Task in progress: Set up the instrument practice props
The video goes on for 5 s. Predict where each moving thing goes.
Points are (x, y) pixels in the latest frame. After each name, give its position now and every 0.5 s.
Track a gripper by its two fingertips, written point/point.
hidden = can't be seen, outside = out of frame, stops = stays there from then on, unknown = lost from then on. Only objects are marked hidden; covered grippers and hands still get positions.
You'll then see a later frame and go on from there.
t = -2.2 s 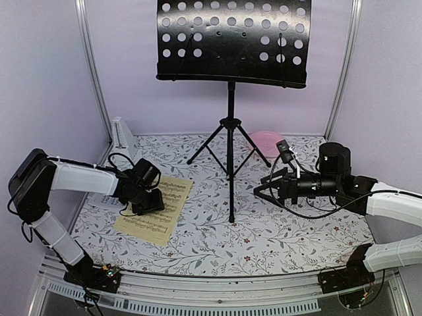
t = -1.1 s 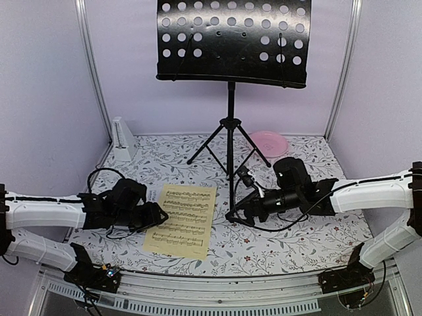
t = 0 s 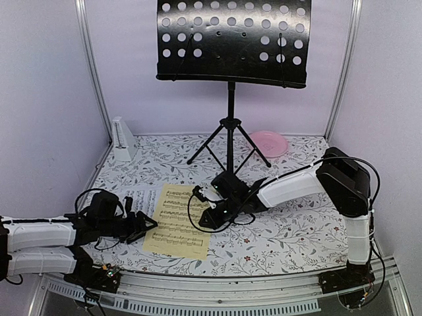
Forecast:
yellow sheet music: (181, 219) (181, 219) (175, 209) (169, 197) (165, 177) (167, 151) (177, 140) (184, 139) (207, 109) (225, 78) (236, 50)
robot's left gripper: (147, 233)/(157, 224) (154, 226)/(162, 220) (162, 213)/(166, 210) (160, 198)/(160, 198) (147, 170)/(147, 170) (126, 156)/(126, 156) (132, 150)/(132, 150) (142, 151)/(142, 151) (150, 147)/(152, 152) (144, 91)/(156, 94) (161, 56)/(177, 61)
robot's right gripper: (200, 225)/(202, 223) (199, 225)/(201, 223) (199, 225)/(201, 224) (195, 214)/(204, 205) (201, 199)/(212, 183) (218, 200)/(224, 182) (216, 175)/(213, 156) (208, 157)/(208, 148) (221, 131)/(221, 130) (272, 29)/(272, 29) (257, 15)/(257, 15)

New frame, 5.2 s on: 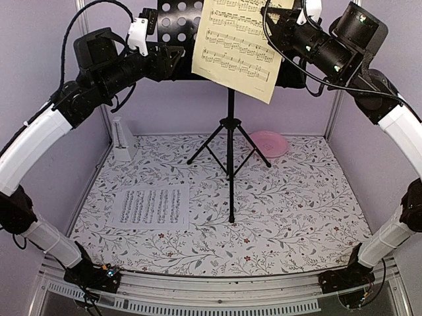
yellow sheet music: (242, 37) (247, 26) (239, 27) (230, 30) (220, 28) (210, 26) (201, 30) (195, 36) (195, 40) (193, 36) (193, 34)
robot's left gripper: (166, 47)/(182, 51) (173, 47)/(189, 50) (178, 51)/(186, 53) (178, 52)/(179, 52) (179, 51)/(180, 51) (180, 51)/(181, 51) (181, 51)/(181, 51) (181, 51)/(181, 51) (175, 48)/(186, 50) (167, 22)/(181, 22) outside
robot's right gripper: (262, 10)/(263, 10) (263, 6)/(263, 6) (256, 6)/(256, 6) (246, 12)/(246, 12) (240, 4)/(240, 4) (219, 10)/(219, 10) (207, 13)/(207, 12) (198, 19)/(199, 18) (189, 24)/(213, 5) outside (263, 15)/(296, 6)

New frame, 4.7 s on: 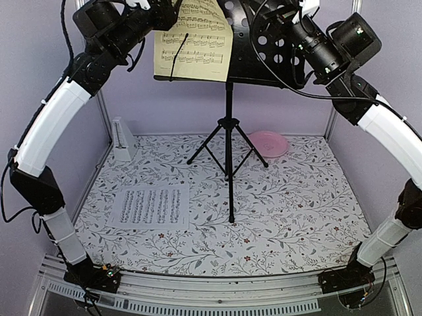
yellow sheet music: (192, 34) (193, 33) (193, 32) (192, 32) (192, 32) (190, 37) (185, 55) stops
white sheet music: (150, 206) (150, 206) (150, 206) (150, 206) (150, 206) (150, 206) (152, 206) (154, 214) stops
robot's left gripper: outside (178, 7)/(195, 8) (165, 3)/(189, 3) (128, 16)/(157, 12) (124, 135)/(149, 133) (142, 200)/(165, 200) (156, 211)/(177, 210) (153, 222)/(175, 225) (121, 230)/(140, 214) (112, 247)/(128, 227) (114, 232)/(125, 217)
robot's right gripper: outside (280, 15)/(312, 10) (275, 45)/(305, 37) (276, 82)/(297, 69) (242, 154)/(255, 138) (227, 178)/(239, 167) (225, 183)/(236, 172) (218, 186)/(229, 176) (180, 190)/(191, 182) (172, 198)/(179, 192) (178, 210)/(180, 209)

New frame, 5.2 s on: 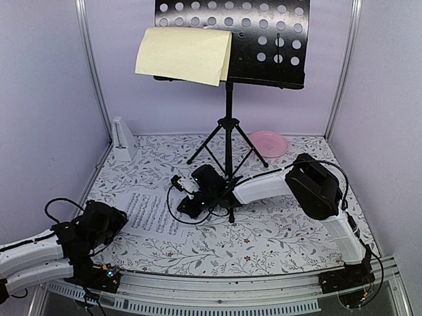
white sheet music: (152, 215) (151, 212) (147, 203) (147, 185) (174, 181) (203, 174) (216, 156) (224, 138) (213, 43) (213, 18) (211, 18)
robot's left gripper: (115, 227)/(125, 214) (119, 219)/(124, 213) (123, 184)/(123, 184) (135, 162)/(135, 162) (139, 165)/(139, 165) (159, 152)/(159, 152) (186, 130)/(186, 140) (200, 130)/(200, 130) (186, 20)/(186, 20) outside outside
robot's right gripper: (178, 210)/(180, 209) (177, 220)/(178, 219) (176, 197)/(184, 186) (199, 180)/(205, 164) (232, 182)/(231, 157) (230, 182)/(227, 173) (256, 150)/(256, 150) (259, 139)/(259, 134) (292, 55)/(303, 55) (281, 40)/(296, 44) (272, 44)/(282, 46)

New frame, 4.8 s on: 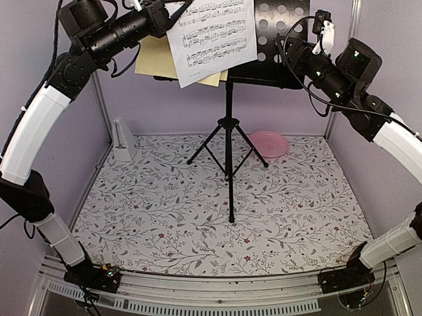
white sheet music: (208, 18) (214, 18) (216, 15) (233, 24) (250, 31) (253, 31) (255, 31) (258, 32) (263, 32) (266, 32) (270, 32)
robot's left gripper: outside outside outside (210, 6)/(210, 6) (227, 13)/(227, 13) (227, 16)/(232, 17) (211, 16)/(220, 17) (215, 21)/(221, 22) (227, 23)/(227, 23) (231, 23)/(231, 23) (233, 23)/(233, 23)
robot's right gripper: (277, 38)/(289, 42) (272, 47)/(278, 49) (274, 48)/(274, 48) (271, 48)/(271, 48) (265, 48)/(266, 47) (259, 50)/(270, 47) (285, 35)/(296, 33) (306, 48)/(318, 48) (317, 56)/(328, 56) (310, 45)/(323, 45) (310, 43)/(323, 43)

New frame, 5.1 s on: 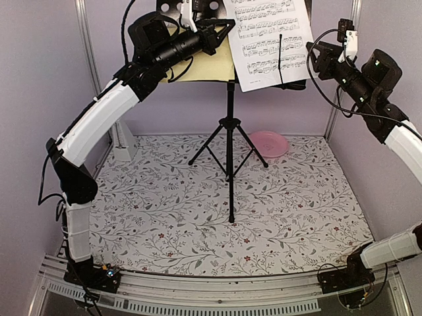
yellow sheet music: (193, 55) (192, 55) (191, 55) (190, 55) (189, 56) (189, 57) (188, 56) (187, 54) (192, 42) (195, 36) (196, 34)
robot's left gripper: (233, 23)/(233, 23) (234, 32)/(237, 33) (227, 29)/(234, 31) (239, 29)/(239, 29) (234, 28)/(242, 30) (173, 38)/(187, 38) (167, 105)/(179, 108) (179, 78)/(193, 80) (186, 20)/(203, 22) (195, 8)/(219, 11) (186, 2)/(216, 6)
robot's right gripper: (308, 44)/(319, 44) (309, 45)/(309, 45) (311, 48)/(311, 48) (310, 56)/(310, 56) (308, 55)/(313, 55) (311, 53)/(324, 53) (312, 55)/(326, 55) (305, 60)/(318, 61) stops

